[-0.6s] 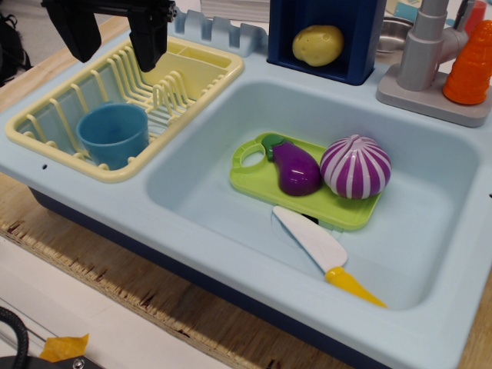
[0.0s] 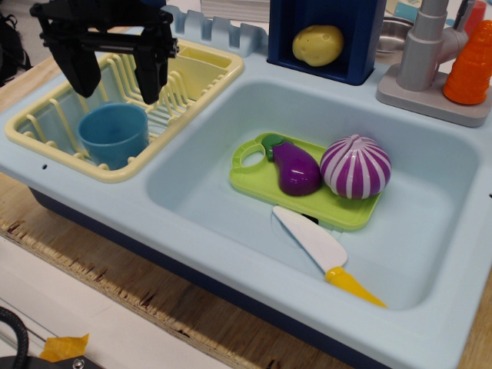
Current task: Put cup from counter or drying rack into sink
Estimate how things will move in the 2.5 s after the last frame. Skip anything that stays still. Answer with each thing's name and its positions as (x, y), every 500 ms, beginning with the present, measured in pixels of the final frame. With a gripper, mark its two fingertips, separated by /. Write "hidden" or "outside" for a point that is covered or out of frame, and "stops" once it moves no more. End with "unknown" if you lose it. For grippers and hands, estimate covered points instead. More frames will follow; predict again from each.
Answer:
blue cup: (114, 137) (114, 137) (114, 137) (106, 139) (118, 124) (156, 96)
black gripper: (87, 97)/(150, 104) (91, 122)/(153, 127) (105, 141)/(158, 138) (118, 147)/(141, 152) (139, 131)/(155, 138) (178, 103)/(194, 111)

